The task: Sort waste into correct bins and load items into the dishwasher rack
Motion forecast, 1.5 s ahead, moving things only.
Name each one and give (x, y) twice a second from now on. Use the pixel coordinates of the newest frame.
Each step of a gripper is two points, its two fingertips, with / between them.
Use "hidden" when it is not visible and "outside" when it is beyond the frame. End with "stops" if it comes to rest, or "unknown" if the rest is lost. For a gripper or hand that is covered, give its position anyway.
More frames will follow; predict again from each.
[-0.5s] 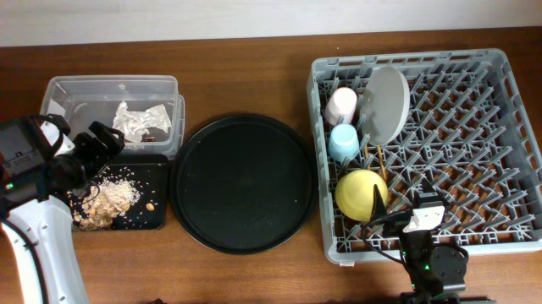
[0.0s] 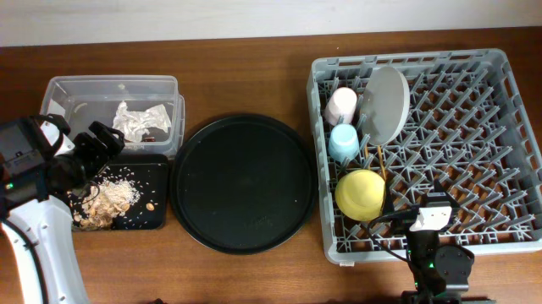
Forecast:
robot's left gripper: (96, 167)/(121, 134) (155, 197)/(194, 189) (128, 192)/(168, 184) (132, 195)/(179, 193)

